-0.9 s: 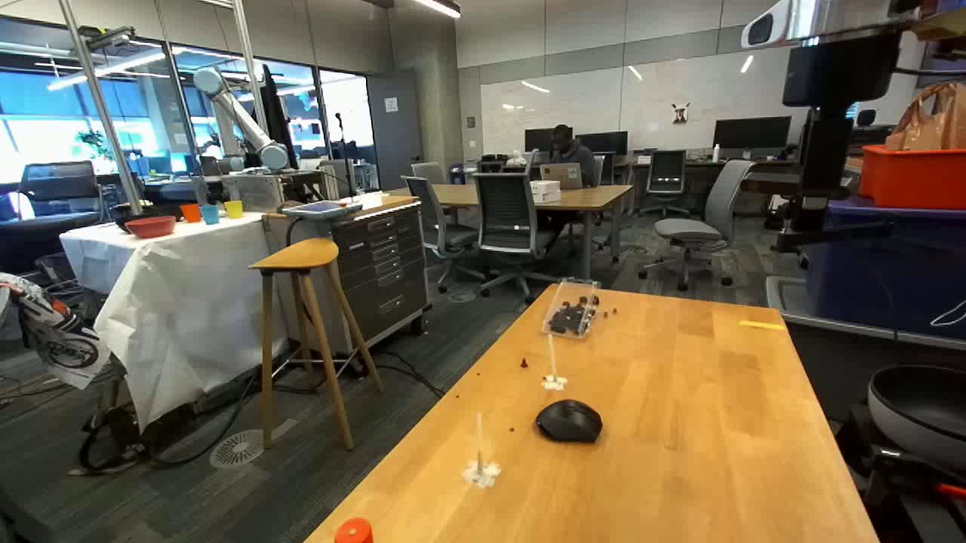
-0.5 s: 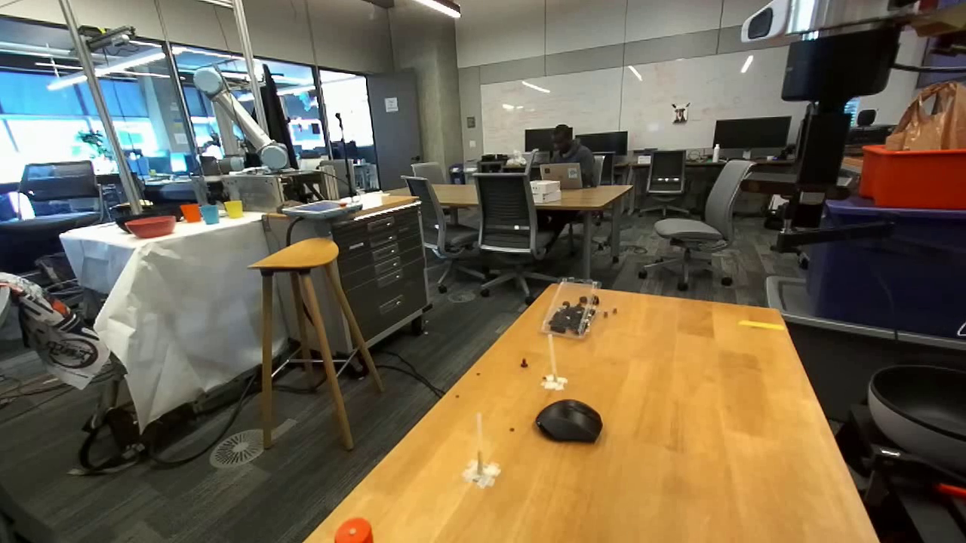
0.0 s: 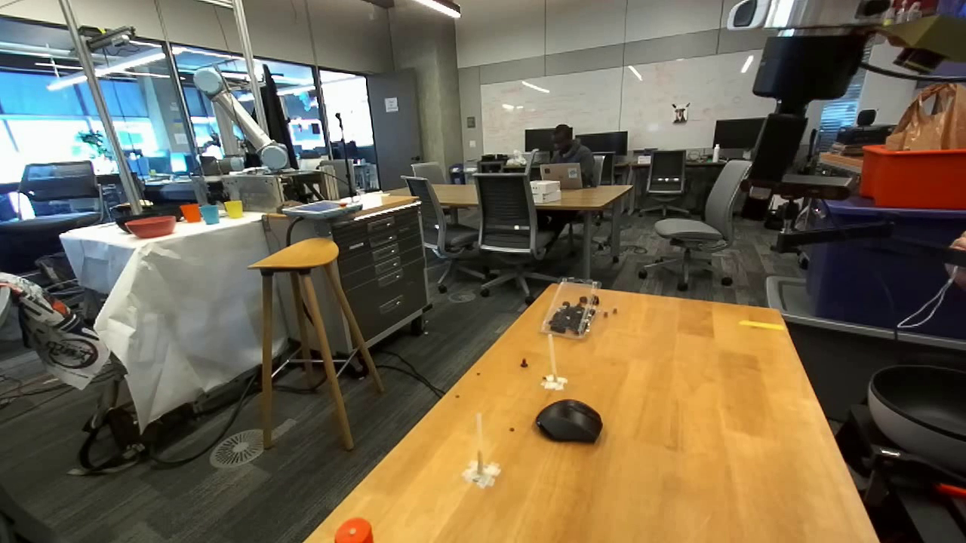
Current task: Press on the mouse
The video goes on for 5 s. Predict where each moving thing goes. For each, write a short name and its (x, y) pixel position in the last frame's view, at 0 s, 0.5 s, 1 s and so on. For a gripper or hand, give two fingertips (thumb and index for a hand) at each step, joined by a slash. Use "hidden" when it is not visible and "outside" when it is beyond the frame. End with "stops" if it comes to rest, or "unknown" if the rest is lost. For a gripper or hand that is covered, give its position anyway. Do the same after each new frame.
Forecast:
human hand: (958, 241)/(951, 259) (929, 241)/(911, 265) (899, 264)/(883, 285) (874, 288)/(860, 305) (858, 309)/(846, 325) (848, 322)/(836, 340) (844, 333)/(832, 351) (844, 341)/(833, 359) (853, 333)/(842, 351) (881, 289)/(869, 308) (898, 258)/(886, 275)
gripper: (761, 195)/(752, 217) (715, 228)/(697, 243) (678, 274)/(673, 278) (648, 313)/(648, 314) (635, 349)/(635, 349) (621, 375)/(621, 376) (609, 394)/(609, 395) (603, 409)/(602, 409) (599, 413)/(598, 413) (595, 406)/(594, 406) (582, 354)/(581, 355)

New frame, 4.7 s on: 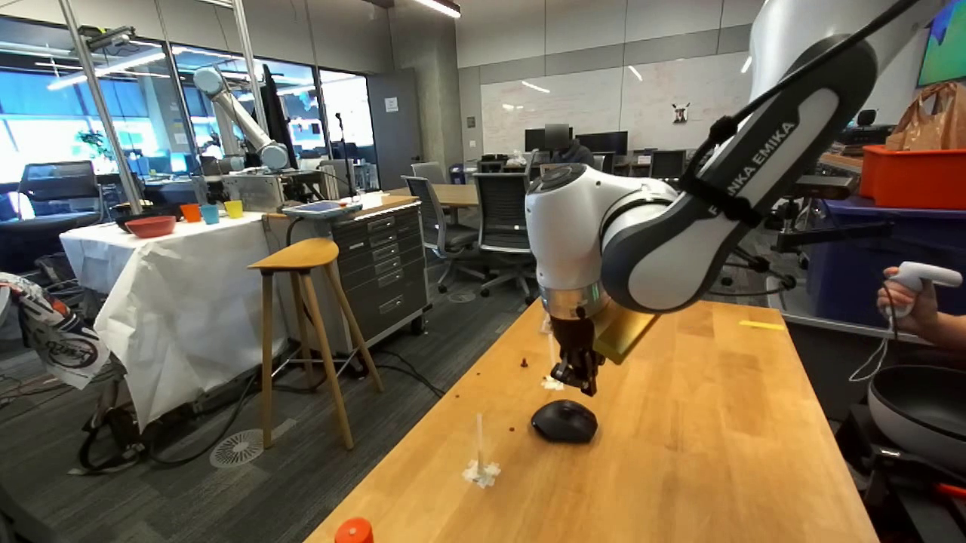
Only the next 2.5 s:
human hand: (892, 271)/(880, 291) (901, 251)/(889, 267) (911, 231)/(898, 242) (915, 222)/(902, 232) (934, 231)/(912, 247) (952, 241)/(921, 261)
gripper: (589, 392)/(589, 392) (585, 338)/(584, 338) (630, 298)/(630, 298) (674, 269)/(673, 276) (684, 253)/(684, 267) (684, 253)/(684, 267)

